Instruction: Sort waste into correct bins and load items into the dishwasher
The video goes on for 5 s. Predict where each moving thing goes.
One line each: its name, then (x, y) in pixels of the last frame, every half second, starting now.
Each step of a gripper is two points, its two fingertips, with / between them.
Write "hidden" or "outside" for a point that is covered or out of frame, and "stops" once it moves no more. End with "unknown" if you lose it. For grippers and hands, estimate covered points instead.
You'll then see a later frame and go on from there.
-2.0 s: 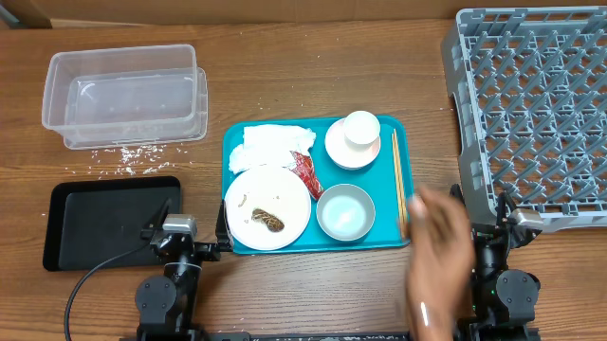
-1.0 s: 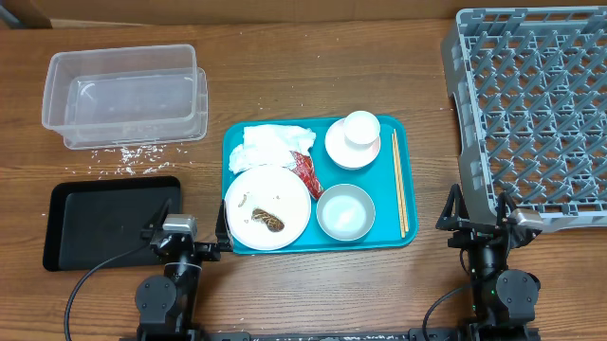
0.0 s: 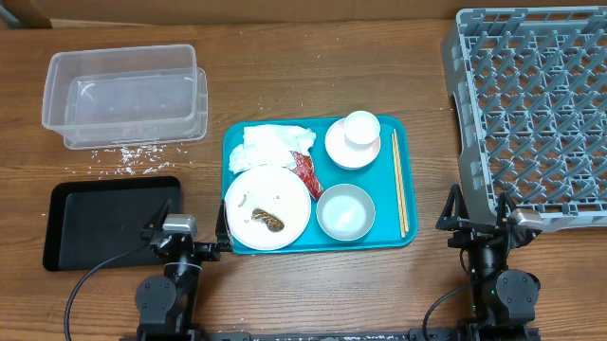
robot's left gripper: (171, 199)/(222, 202) (171, 199)/(222, 202) (171, 199)/(222, 202) (171, 199)/(222, 202) (171, 199)/(222, 202) (174, 189)/(227, 197) (198, 187)/(249, 209) (199, 187)/(250, 211) (211, 191)/(258, 221) (237, 138)/(275, 173) (251, 104)/(297, 117)

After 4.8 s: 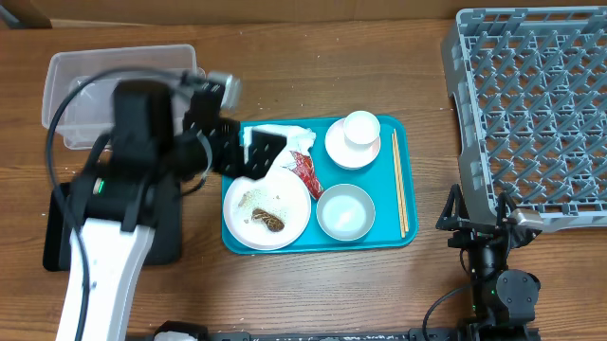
crumpled white napkin: (262, 154) (262, 154) (262, 154) (262, 154) (262, 154) (262, 149) hidden hidden (127, 97) stops
robot's left gripper: (240, 126)/(284, 138) (243, 121)/(292, 128) (250, 131)/(281, 136) (257, 153)/(281, 157) (269, 160)/(272, 160) (269, 156)/(269, 156) (251, 110)/(251, 110) (141, 68)/(141, 67) (130, 88)/(146, 81) (240, 97)/(267, 95) (258, 134)/(279, 131)

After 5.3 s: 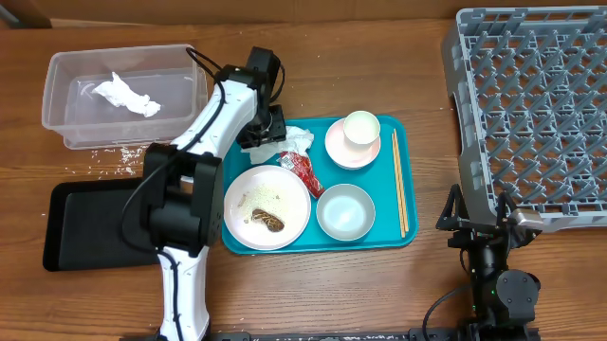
crumpled white napkin: (277, 142) (278, 143) (255, 87) (218, 90) (180, 93) (150, 95) stops
red snack wrapper: (303, 173) (303, 169) (299, 161) (299, 161) (299, 161) (299, 161) (299, 161) (299, 162) (304, 163) (315, 164) (276, 106)
robot's left gripper: (258, 144)/(278, 139) (266, 143)/(266, 143) (235, 70)/(235, 70) (130, 53)/(131, 53) (119, 84)/(150, 59) (252, 99)/(287, 95) (272, 126)/(308, 133) (277, 142)/(306, 151) (291, 140)/(306, 145) (299, 149)/(299, 149) (261, 88)/(261, 88)

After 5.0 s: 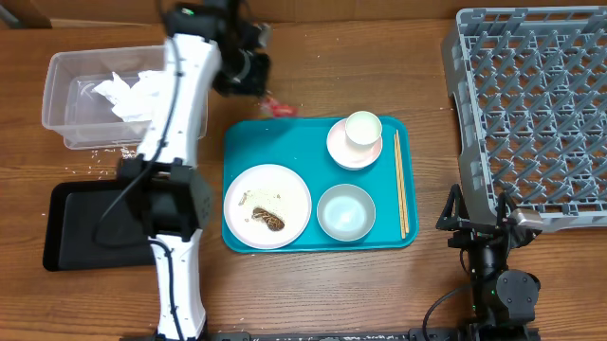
red snack wrapper: (276, 106) (180, 56) (172, 79) (163, 102) (161, 107) (161, 107) hidden (161, 107) stops
robot's left gripper: (261, 88)/(261, 88) (160, 48)/(161, 48) (90, 77)/(118, 54) (107, 81)/(136, 54) (142, 77)/(142, 77) (144, 72)/(154, 67) (206, 153)/(220, 148) (268, 168)/(293, 160) (277, 167)/(319, 152) (287, 180)/(328, 164) (284, 186)/(318, 174)

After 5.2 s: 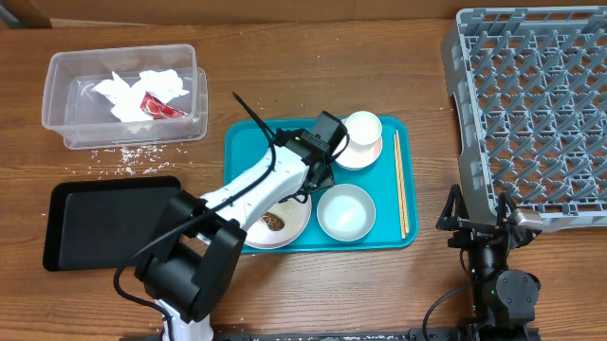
large white plate: (267, 207) (267, 207) (267, 207) (267, 207) (265, 207) (262, 204) (253, 197) (212, 196) (166, 198) (140, 192) (134, 189)
brown food scrap: (268, 219) (268, 219) (268, 219) (268, 219) hidden hidden hidden hidden (146, 228) (139, 222) (136, 220)
pile of white rice: (266, 201) (268, 203) (271, 204) (271, 205) (269, 205) (268, 205) (260, 202) (222, 199) (174, 199) (142, 197) (133, 203)
robot's left gripper: (287, 189)/(318, 179) (293, 195)/(318, 188) (295, 196)/(312, 192) (302, 199)/(314, 196) (304, 200)/(305, 199) (302, 194)/(303, 194) (299, 184)/(299, 184) (247, 177)/(247, 177) (197, 162)/(197, 162) (166, 148)/(166, 147) (144, 145)/(145, 145)

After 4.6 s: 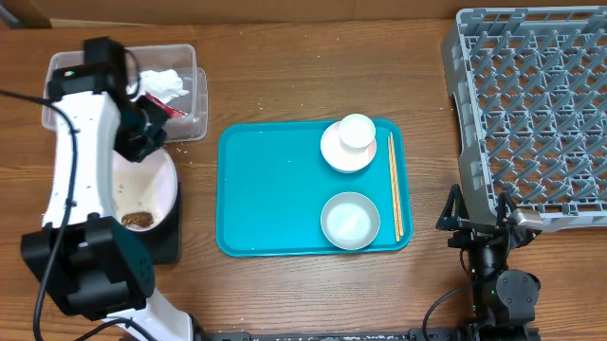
large white plate: (138, 189) (133, 189) (124, 189) (119, 189) (118, 189) (120, 189) (236, 163) (268, 168) (265, 185) stops
brown food scrap: (137, 220) (136, 220) (115, 239) (105, 248) (104, 249) (104, 249) hidden (104, 249) (104, 249) hidden hidden
pile of white rice: (137, 196) (132, 205) (120, 216) stops
robot's left gripper: (160, 146)/(161, 145) (139, 146)/(139, 145) (119, 147)/(119, 147) (95, 154)/(95, 153) (94, 148)/(94, 148) (103, 155)/(103, 155) (241, 139)/(242, 139) (311, 156)/(311, 156) (305, 176)/(313, 176) (269, 140)/(289, 136) (94, 137)/(136, 100)

